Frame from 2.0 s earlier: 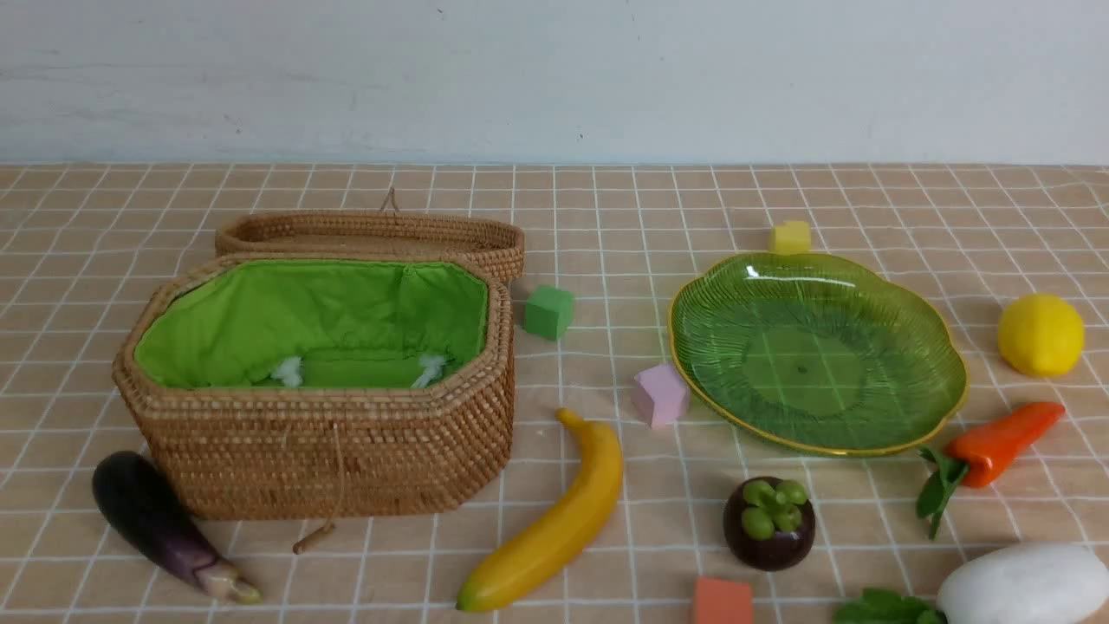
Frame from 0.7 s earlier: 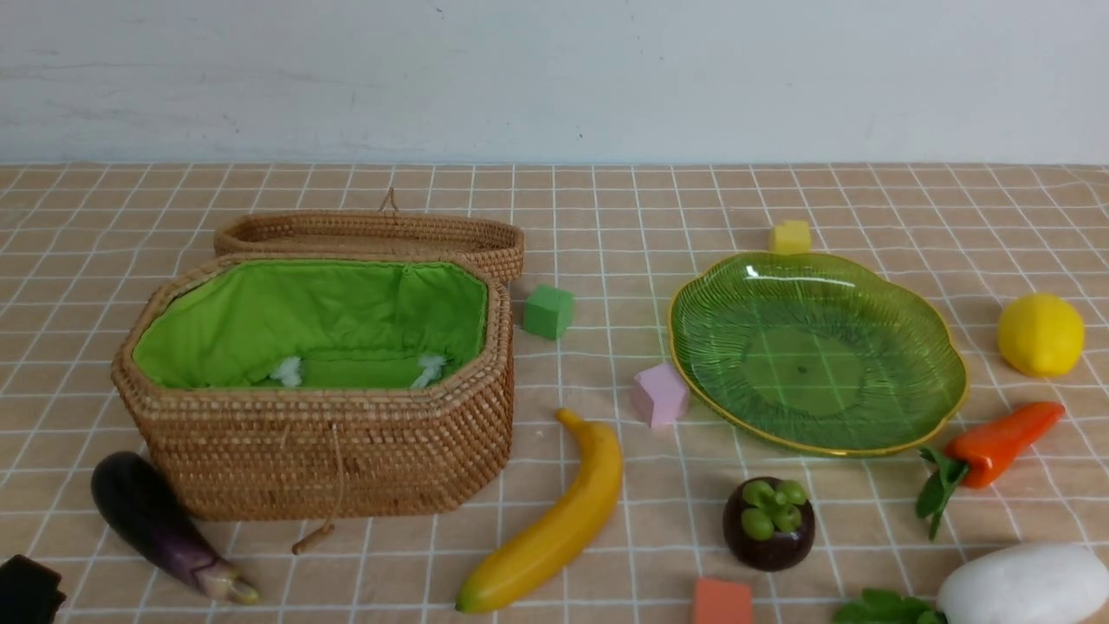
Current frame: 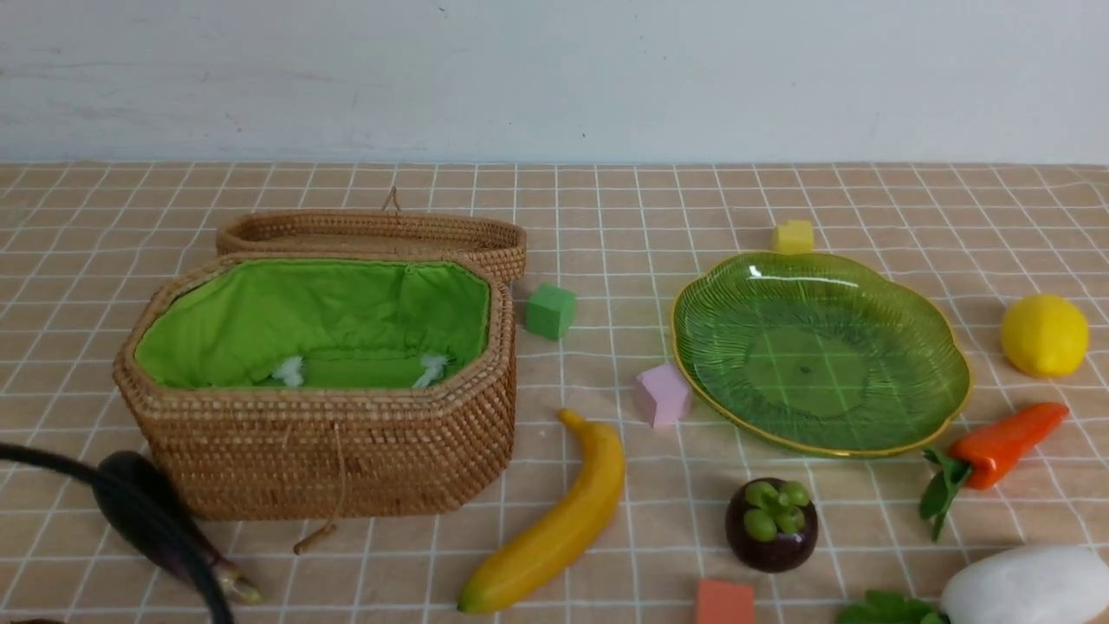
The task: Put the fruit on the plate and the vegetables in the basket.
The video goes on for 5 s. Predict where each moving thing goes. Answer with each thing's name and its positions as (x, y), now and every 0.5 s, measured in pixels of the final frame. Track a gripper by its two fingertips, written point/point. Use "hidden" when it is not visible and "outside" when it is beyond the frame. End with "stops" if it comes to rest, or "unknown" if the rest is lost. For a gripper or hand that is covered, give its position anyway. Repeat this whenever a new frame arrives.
purple eggplant: (166, 525) (166, 525) (166, 525) (166, 526) (159, 532) (115, 537) (45, 537) hidden (350, 302) (364, 368) hidden
robot's left gripper: outside outside (164, 574)/(250, 535) (155, 584)/(231, 553) (138, 580)/(206, 552) (134, 617)/(189, 594) (30, 611)/(82, 587) outside (279, 307)/(304, 336) (318, 277)/(371, 324) (532, 550)/(562, 586)

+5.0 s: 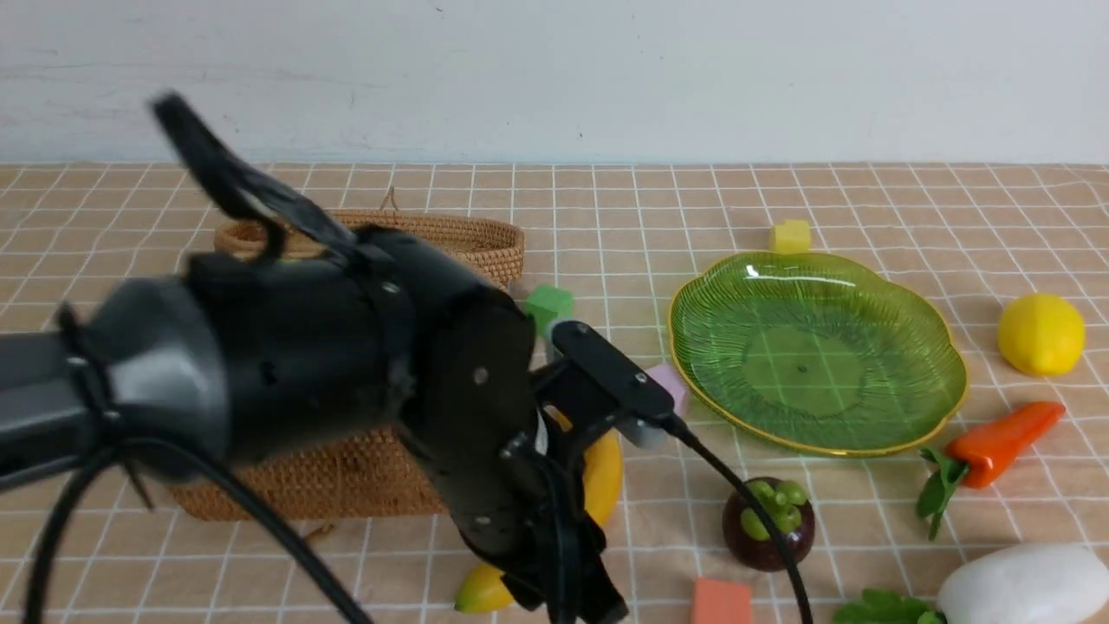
yellow banana: (558, 522) (558, 522) (731, 338) (764, 345) (797, 351) (816, 355) stops
dark purple mangosteen: (769, 523) (769, 523) (769, 523) (769, 523) (769, 523) (769, 523) (757, 521) (741, 490) (748, 419) (754, 349) (757, 341)
robot's left gripper: (532, 550)/(562, 586) (534, 532)/(563, 571) (699, 345)/(735, 379) (829, 332)/(866, 370) (742, 358)/(777, 390) (725, 462)/(783, 536) (727, 501)/(779, 574) (720, 429)/(773, 489) (723, 319)/(790, 364) (681, 248)/(707, 260) (443, 328)/(443, 328)
robot's right gripper: outside outside outside outside outside outside outside outside outside outside (1070, 541)/outside

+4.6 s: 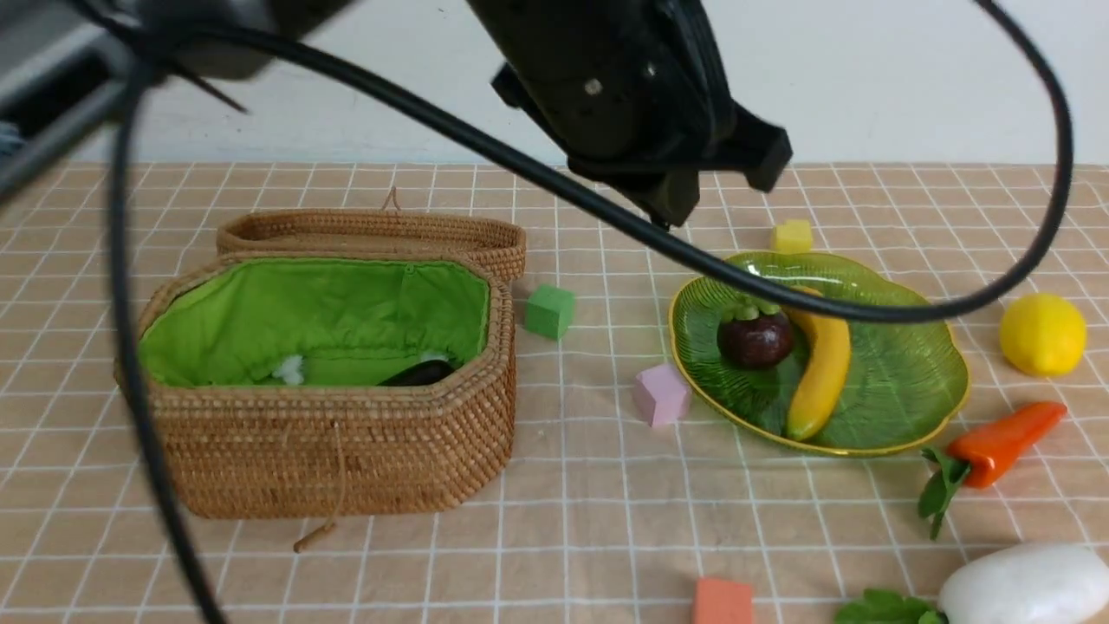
white radish with leaves: (1010, 589) (1010, 589) (918, 539) (689, 413) (459, 286) (331, 303) (317, 370) stops
orange carrot with leaves: (991, 452) (991, 452) (991, 452) (991, 452) (991, 452) (991, 452) (991, 452) (991, 452) (1004, 474) (957, 473) (588, 257)
robot's left gripper: (674, 206)/(675, 206) (354, 371)/(354, 371) (215, 569)/(215, 569) (197, 553)/(197, 553) (105, 427)/(105, 427) (96, 420)/(96, 420) (127, 396)/(127, 396) (140, 409)/(140, 409) (151, 414)/(151, 414) (153, 416)/(153, 416) (94, 421)/(95, 421)
robot's right gripper: outside (1042, 537)/outside (969, 564)/(1060, 618) (962, 561)/(1053, 594) (415, 210)/(475, 165) (288, 294)/(332, 208) (603, 127)/(646, 78) (1072, 385)/outside (986, 422)/(1042, 452) (1007, 475)/(1051, 493) (618, 199)/(654, 184)

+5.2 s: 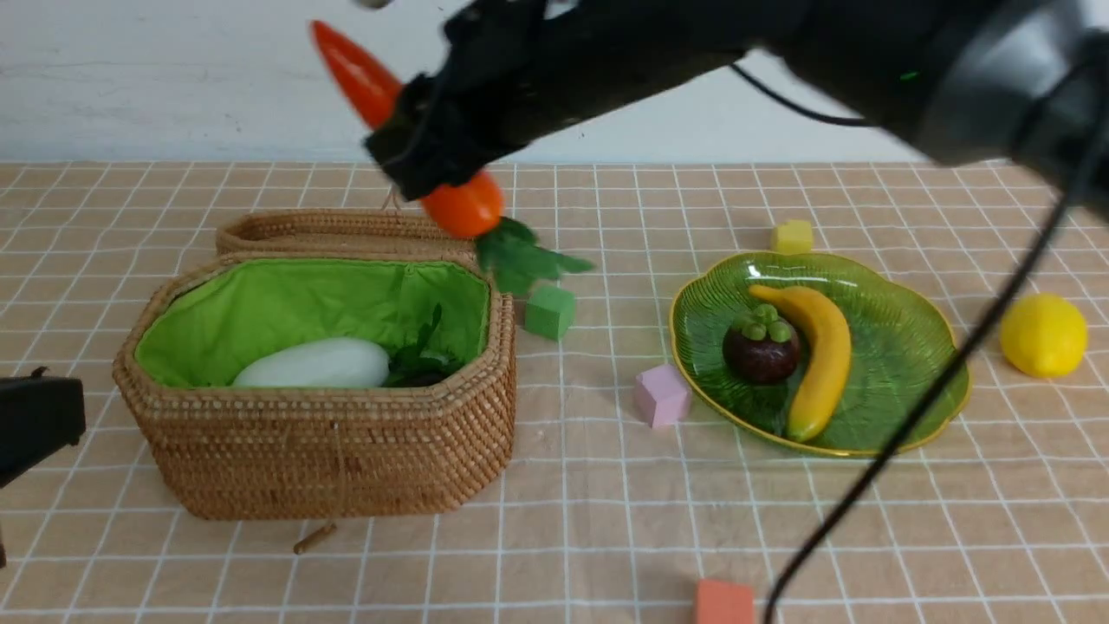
orange carrot with leaves: (440, 170) (366, 278) (291, 387) stops
yellow lemon: (1041, 335) (1041, 335) (1041, 335) (1042, 336) (1043, 337) (984, 332) (911, 347) (886, 382) (879, 385) stops
robot's left gripper: (65, 401)/(65, 401) (67, 395)/(68, 396) (188, 377)/(189, 378) (209, 422)/(211, 424) (209, 418)/(211, 420) (207, 437)/(209, 440) (188, 447)/(192, 450) (79, 445)/(80, 445) (81, 614)/(81, 614) outside outside
robot's right gripper: (373, 154)/(404, 121) (281, 281)/(321, 192) (863, 56)/(875, 50) (1067, 264)/outside (994, 330)/(1073, 354) (982, 300)/(1056, 321) (838, 334)/(916, 348) (957, 293)/(1001, 299) outside outside outside

